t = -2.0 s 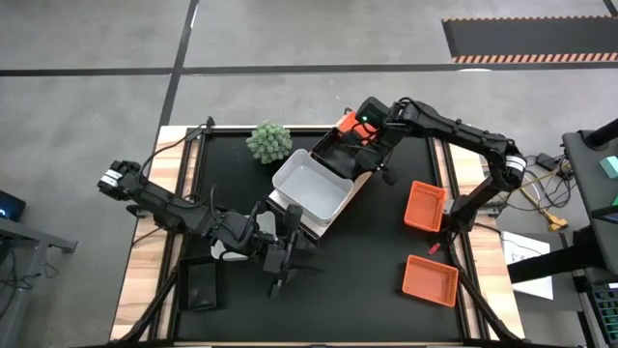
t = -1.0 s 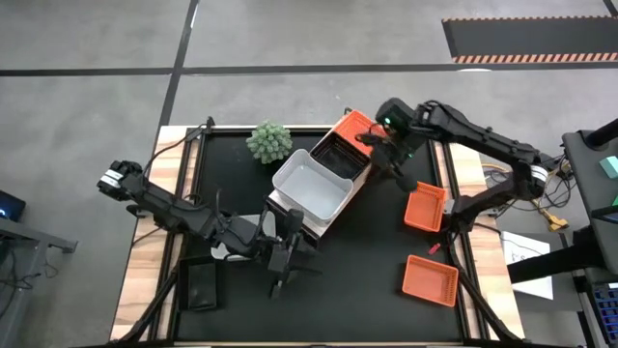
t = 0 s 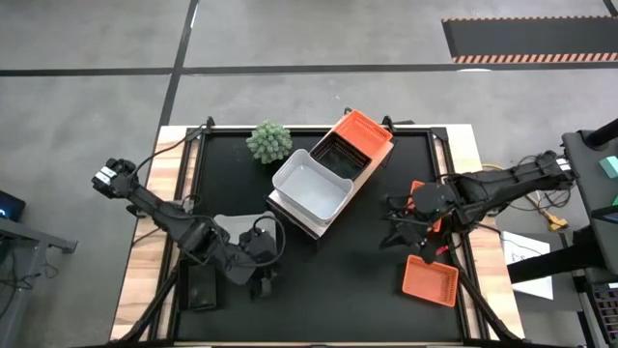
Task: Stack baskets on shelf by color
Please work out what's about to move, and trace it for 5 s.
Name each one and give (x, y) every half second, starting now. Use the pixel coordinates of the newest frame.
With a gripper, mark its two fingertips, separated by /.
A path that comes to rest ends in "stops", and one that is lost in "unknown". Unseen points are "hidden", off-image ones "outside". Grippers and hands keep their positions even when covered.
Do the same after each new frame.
white plastic basket: (243, 236) (243, 236) (243, 236) (247, 241) (261, 268) (289, 257) (311, 195) (320, 176) (310, 170) (306, 174) (307, 176)
left gripper: (259, 276)/(257, 251) (242, 269)/(243, 248) (237, 261)/(238, 250) (238, 261)/(239, 257) (245, 282)/(246, 280) (268, 273)/(269, 270) (295, 223)/(296, 220) (310, 201)/(311, 198) (300, 192)/(301, 189) (297, 195)/(298, 192) (297, 197)/(298, 194)
right gripper: (383, 216)/(380, 246) (382, 226)/(386, 263) (386, 238)/(392, 268) stops

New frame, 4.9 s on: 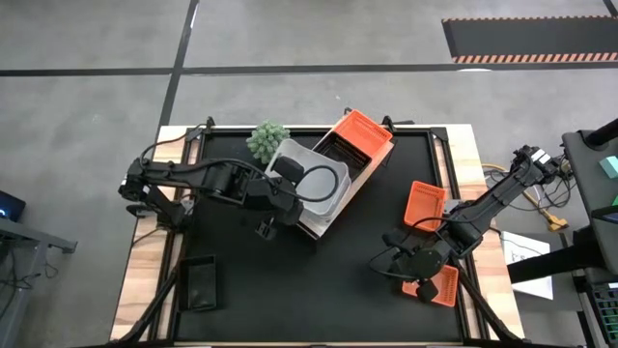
left gripper: (297, 197)/(298, 194) (297, 197)/(298, 194) (298, 200)/(300, 195) (300, 211)/(303, 196) (298, 222)/(300, 211) (296, 232)/(296, 225) (294, 240)/(293, 236) (289, 236)/(288, 232) (286, 231)/(285, 228) stops
right gripper: (382, 237)/(389, 270) (382, 237)/(389, 270) (382, 237)/(389, 270) (381, 237)/(387, 269) (375, 238)/(376, 264) (368, 238)/(365, 258) (363, 240)/(356, 254) (362, 245)/(357, 252) (373, 235)/(371, 239) (367, 224)/(365, 227) (373, 194)/(371, 198)

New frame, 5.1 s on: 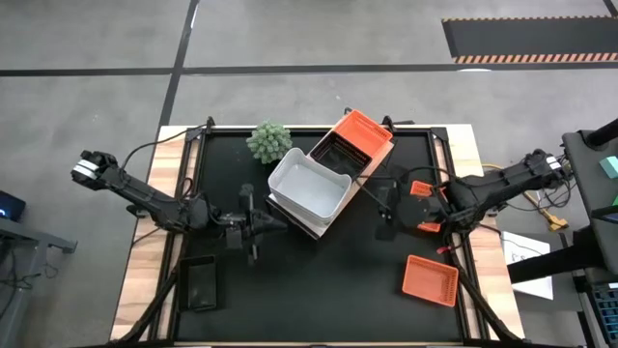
orange plastic basket: (425, 206) (425, 206) (425, 206) (425, 206) (425, 206) (425, 206) (425, 206) (422, 212) (417, 222) (411, 232) (406, 235)
left gripper: (288, 228)/(287, 225) (287, 219)/(286, 216) (286, 210)/(285, 207) stops
right gripper: (376, 188)/(374, 191) (368, 186)/(366, 189) (360, 184)/(359, 187) (370, 190)/(371, 199) (392, 200)/(396, 219) (404, 204)/(405, 223) (408, 205)/(405, 215) (407, 210)/(402, 216) (401, 219)/(398, 224) (396, 228)/(394, 232) (404, 238)/(402, 242)

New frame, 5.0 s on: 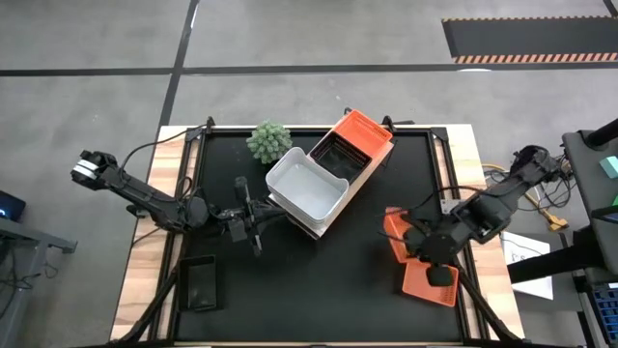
orange plastic basket: (406, 235) (382, 175) (364, 128) (362, 126) (359, 125) (360, 129) (361, 131) stops
right gripper: (404, 238)/(402, 242) (392, 189)/(390, 193) (374, 141)/(372, 145) (370, 139)/(368, 143) (366, 137)/(365, 141) (367, 140)/(366, 144) (367, 141)/(368, 148) (366, 140)/(371, 152) (368, 141)/(375, 155) stops

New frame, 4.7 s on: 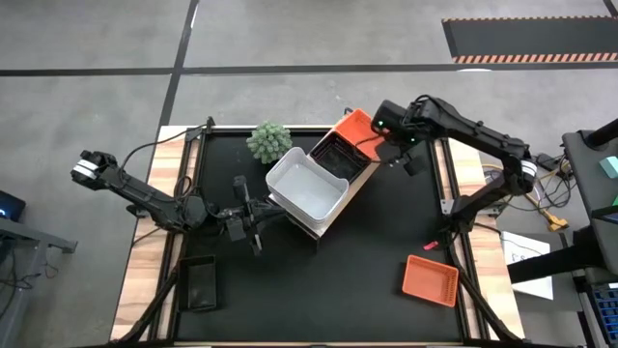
left gripper: (286, 212)/(285, 209) (286, 211)/(285, 208) (286, 211)/(285, 208) (287, 216)/(285, 213) (293, 243)/(288, 237) (299, 271)/(291, 262) (301, 282)/(292, 273) (296, 269)/(290, 265) (272, 273)/(262, 270) (242, 281)/(227, 278) (220, 285)/(211, 283)
right gripper: (373, 145)/(380, 159) (368, 144)/(373, 153) (366, 144)/(369, 149) (369, 154)/(370, 159) (367, 192)/(363, 200) (366, 231)/(356, 240) (365, 254)/(353, 265) stops

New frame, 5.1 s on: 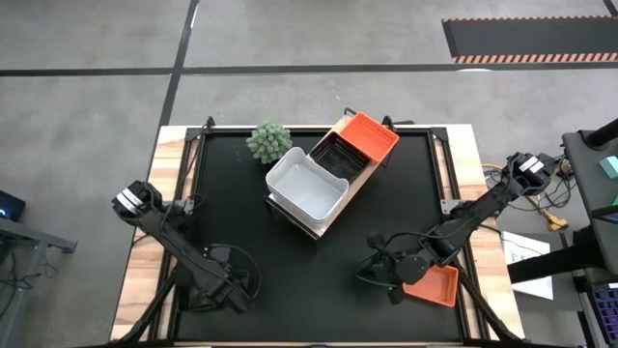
black plastic basket: (199, 282) (216, 287) (271, 292) (295, 281) (297, 280) (298, 277) (298, 274) (323, 283) (348, 293) (348, 220) (347, 153)
left gripper: (217, 284)/(213, 283) (234, 289)/(231, 287) (280, 299)/(279, 295) (298, 291)/(297, 287) (300, 291)/(299, 287) (299, 286)/(298, 276) (297, 281)/(296, 266) (294, 261)/(294, 248) (291, 242)/(291, 230) (292, 243)/(293, 230) (294, 243)/(296, 230)
right gripper: (367, 253)/(355, 267) (367, 253)/(355, 267) (367, 253)/(355, 267) (365, 253)/(353, 268) (361, 253)/(350, 266) (336, 264)/(329, 273) (311, 275)/(309, 279) (341, 286)/(339, 290) (371, 297)/(369, 301) (371, 229)/(369, 233) (368, 165)/(366, 169)

